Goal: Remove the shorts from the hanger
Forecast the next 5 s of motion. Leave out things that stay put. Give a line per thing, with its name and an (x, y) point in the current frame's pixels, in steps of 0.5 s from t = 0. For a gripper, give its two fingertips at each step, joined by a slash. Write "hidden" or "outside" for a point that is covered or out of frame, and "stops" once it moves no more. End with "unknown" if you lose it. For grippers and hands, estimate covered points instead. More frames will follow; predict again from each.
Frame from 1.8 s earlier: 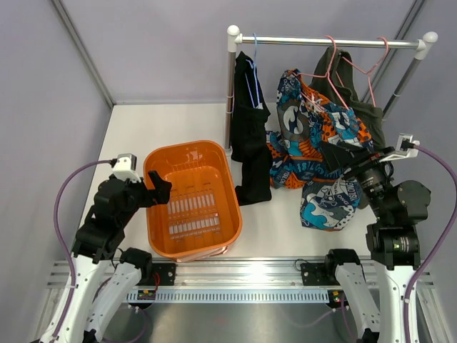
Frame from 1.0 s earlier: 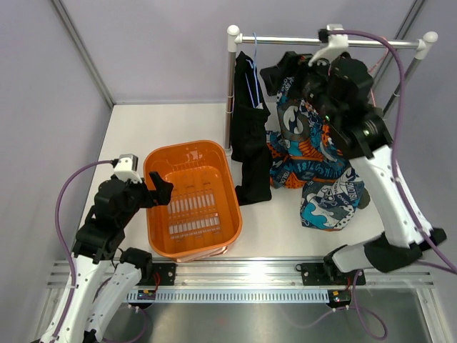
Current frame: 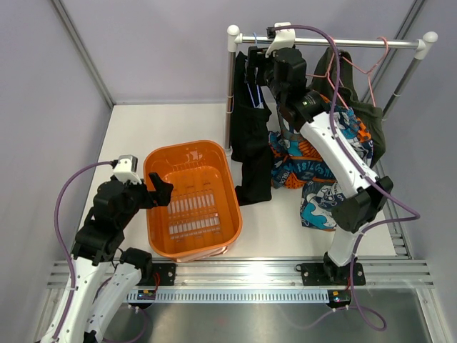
black shorts: (251, 132) (252, 132) (255, 131) (265, 142) (281, 176) (284, 199) (282, 199) (280, 198) (275, 196) (276, 199) (274, 209)
blue wire hanger: (254, 76) (253, 76) (257, 78) (276, 97) (293, 138) (291, 162) (288, 163) (286, 163) (276, 155) (278, 146) (291, 128)
robot's left gripper: (147, 185)/(172, 184) (147, 185)/(172, 184) (147, 185)/(172, 184) (149, 185)/(173, 185) (182, 177)/(203, 182) (235, 151)/(258, 158) (248, 148)/(269, 154) (262, 152)/(264, 152) (247, 130)/(247, 130) (247, 138)/(247, 138) (263, 164)/(263, 164)
robot's right gripper: (246, 65)/(269, 63) (248, 63)/(255, 62) (252, 63)/(253, 63) (274, 68)/(275, 68) (299, 122)/(300, 122) (280, 142)/(281, 142) (282, 139)/(283, 139) (281, 141)/(282, 141) (274, 148)/(275, 148) (283, 142)/(283, 142) (292, 107)/(293, 107)

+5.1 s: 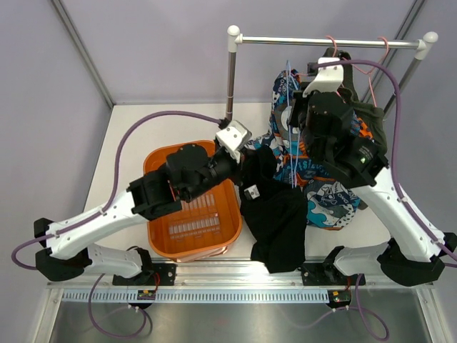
black shorts: (273, 212) (240, 171) (206, 135) (181, 169) (197, 212) stops
blue wire hanger: (294, 121) (305, 116) (300, 128) (299, 131) (294, 132) (287, 125) (284, 101) (278, 89) (273, 88) (276, 90) (279, 89)
robot's left gripper: (259, 153)/(259, 153) (218, 94)/(218, 94) (136, 29)/(136, 29) (138, 62)/(138, 62) (190, 177)/(190, 177) (162, 185)/(187, 187) (160, 191)/(186, 197) (155, 196)/(180, 202) stops
robot's right gripper: (298, 97)/(298, 97) (318, 81)/(319, 81) (305, 98)/(305, 98) (305, 101)/(306, 101) (297, 103)/(298, 103) (288, 97)/(289, 96) (281, 74)/(282, 74) (270, 64)/(270, 64) (266, 67)/(267, 67) (265, 71)/(270, 70) (291, 75)/(307, 73)

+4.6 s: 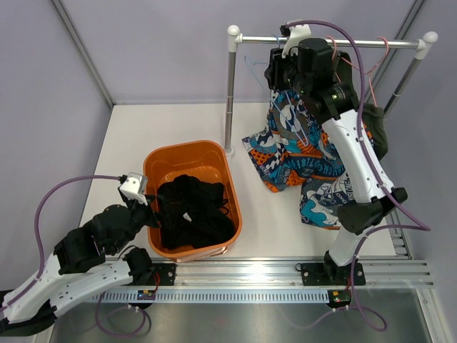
blue and orange patterned shorts: (315, 151) (314, 151) (314, 151) (304, 147) (302, 143) (306, 144) (312, 199) (302, 221) (298, 222) stops
blue wire hanger: (278, 90) (280, 89) (281, 87) (275, 86) (277, 87) (278, 88) (271, 86) (272, 89) (271, 89) (269, 88) (265, 86)
pink wire hanger: (326, 87) (326, 87) (326, 87) (320, 87) (322, 86) (332, 88) (337, 157) (298, 195) (293, 190) (290, 183) (292, 182)
robot's left gripper: (156, 196)/(180, 203) (156, 197)/(181, 203) (156, 197)/(181, 204) (156, 197)/(181, 204) (156, 197)/(181, 204) (157, 197)/(182, 204) (164, 198)/(189, 206) (201, 184)/(224, 194) (242, 174)/(266, 185) (250, 173)/(271, 181) (267, 169)/(269, 170)
robot's right gripper: (266, 73)/(276, 71) (305, 75)/(323, 74) (319, 72)/(336, 73) (314, 75)/(321, 75) (317, 74)/(318, 74) (336, 68)/(337, 68) (342, 138)/(343, 138) (294, 183)/(295, 183) (286, 172)/(287, 172) (286, 168)/(287, 168) (289, 168)/(290, 167)

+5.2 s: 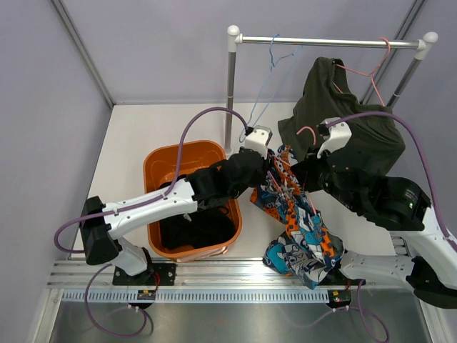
blue and orange patterned shorts: (296, 221) (296, 222) (291, 225) (260, 217) (185, 151) (175, 182) (187, 200) (193, 207) stops
pink wire hanger: (295, 181) (296, 176) (301, 167) (318, 147) (327, 149) (323, 152) (322, 155) (318, 157) (314, 155) (311, 133) (305, 96)
robot's left gripper: (268, 164)/(268, 164) (251, 144)/(251, 144) (273, 181)/(273, 181) (253, 165)/(253, 165) (78, 29)/(78, 29) (182, 93)/(182, 93) (189, 166)/(189, 166) (194, 203)/(197, 203) (196, 206)/(211, 203) (178, 181)/(201, 183) (170, 187)/(194, 194)
robot's right gripper: (293, 167)/(294, 167) (299, 166)/(300, 166) (303, 158)/(304, 158) (325, 126)/(326, 126) (332, 131)/(333, 131) (327, 134)/(328, 135) (328, 138)/(330, 138) (323, 138)/(325, 138) (321, 139)/(322, 139) (313, 118)/(314, 118) (308, 75)/(309, 75)

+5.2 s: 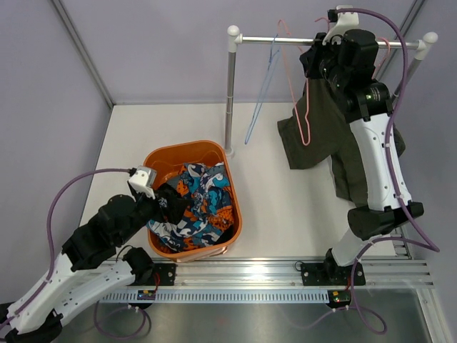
blue wire hanger: (264, 85) (271, 85) (274, 83) (275, 89) (276, 85) (272, 87) (271, 86) (273, 86) (267, 86) stops
pink wire hanger: (301, 79) (295, 84) (301, 89) (310, 93) (306, 89) (308, 91) (305, 88) (307, 90) (301, 91) (302, 90) (296, 86)
robot's right gripper: (302, 57)/(303, 57) (293, 64)/(294, 64) (292, 72)/(297, 72) (310, 77)/(329, 77) (354, 61)/(380, 69) (366, 63)/(393, 74) (358, 69)/(380, 78) (362, 69)/(372, 73) (364, 68)/(372, 71) (359, 69)/(367, 72) (361, 70)/(364, 71)

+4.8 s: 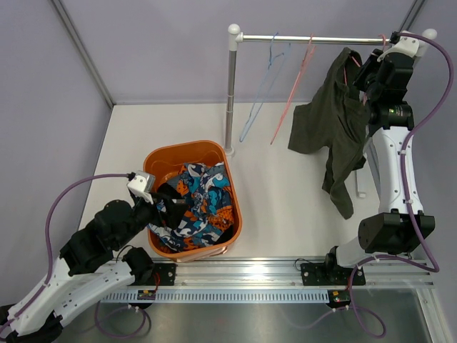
olive green shorts: (335, 128) (335, 127) (332, 139) (306, 190) (275, 222) (269, 220) (269, 220) (267, 217) (265, 216) (268, 239) (254, 210)
pink wire hanger: (296, 87) (296, 85) (298, 85) (297, 87) (298, 88) (305, 90) (305, 90) (304, 87) (298, 87) stops
pink wire hanger: (363, 84) (368, 79) (361, 91) (312, 148) (270, 179) (266, 177) (264, 178) (264, 176) (269, 168) (271, 173) (295, 150)
robot's left gripper: (165, 195)/(188, 204) (165, 195)/(188, 205) (165, 195)/(188, 205) (167, 196)/(190, 205) (193, 184)/(215, 192) (221, 162)/(245, 168) (227, 159)/(244, 163) (241, 150)/(241, 150) (230, 142)/(230, 142) (258, 181)/(258, 181) (243, 151)/(243, 151)
robot's right gripper: (360, 70)/(366, 72) (363, 70)/(364, 70) (382, 66)/(382, 66) (306, 144)/(306, 144) (259, 172)/(260, 172) (263, 165)/(264, 165) (263, 167)/(264, 167) (264, 170)/(265, 169) (272, 167)/(273, 167) (271, 159)/(272, 159) (297, 135)/(298, 135)

